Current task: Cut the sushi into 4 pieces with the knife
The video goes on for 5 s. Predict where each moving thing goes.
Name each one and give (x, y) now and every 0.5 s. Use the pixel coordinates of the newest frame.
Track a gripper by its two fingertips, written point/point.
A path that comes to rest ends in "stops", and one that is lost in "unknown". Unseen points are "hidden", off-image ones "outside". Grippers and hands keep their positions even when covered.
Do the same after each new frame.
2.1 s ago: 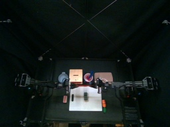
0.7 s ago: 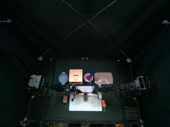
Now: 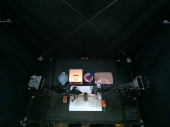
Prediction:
red knife: (87, 93) (86, 94) (86, 94) (86, 95) (87, 95) (87, 95) (86, 95) (86, 96) (86, 96) (86, 97) (86, 98)
left gripper: (83, 93)/(83, 92) (82, 94)/(82, 93) (82, 95)/(82, 94) (82, 95)/(82, 94) (83, 96)/(83, 95) (83, 96)/(83, 94) (83, 95)/(83, 94) (83, 96)/(83, 95) (83, 96)/(83, 95) (83, 97)/(83, 96) (83, 98)/(83, 97)
right gripper: (91, 92)/(91, 93) (91, 93)/(91, 94) (90, 94)/(90, 95) (91, 94)/(91, 95) (91, 95)/(91, 96) (90, 94)/(90, 96) (90, 94)/(90, 95) (90, 95)/(90, 96) (91, 96)/(91, 97) (91, 96)/(91, 97) (90, 97)/(90, 98)

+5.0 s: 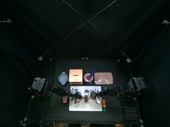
dark green sushi piece: (86, 97) (86, 95) (87, 93) stops

